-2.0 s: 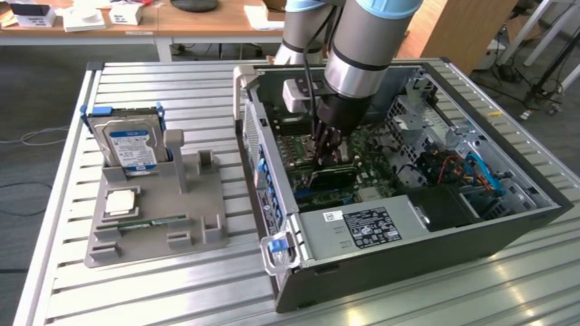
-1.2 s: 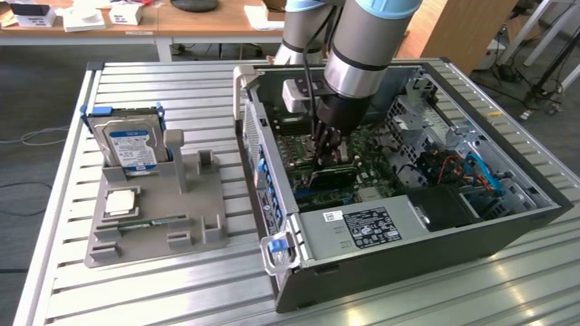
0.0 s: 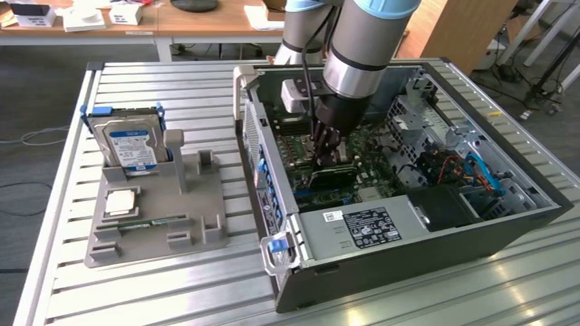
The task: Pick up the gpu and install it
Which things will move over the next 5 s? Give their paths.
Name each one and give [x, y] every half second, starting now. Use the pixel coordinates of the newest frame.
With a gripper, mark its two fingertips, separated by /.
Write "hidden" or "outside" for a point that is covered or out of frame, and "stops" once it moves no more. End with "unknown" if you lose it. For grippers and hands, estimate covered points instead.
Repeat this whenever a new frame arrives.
black robot gripper: [314, 167]/[318, 168] [314, 167]/[318, 168] [314, 167]/[318, 168] [314, 166]/[318, 167] [314, 162]/[318, 163] [314, 160]/[318, 161] [313, 158]/[317, 159] [307, 158]/[312, 159] [301, 158]/[306, 159] [297, 158]/[302, 159] [294, 158]/[299, 159]

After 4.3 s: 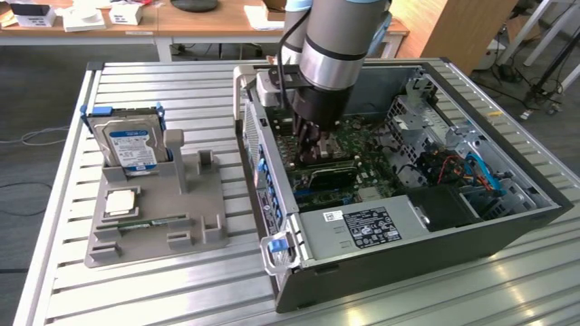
black robot gripper: [298, 158]/[303, 159] [295, 158]/[300, 159] [292, 158]/[297, 159] [289, 158]/[294, 159] [287, 158]/[291, 159] [286, 158]/[290, 159] stops

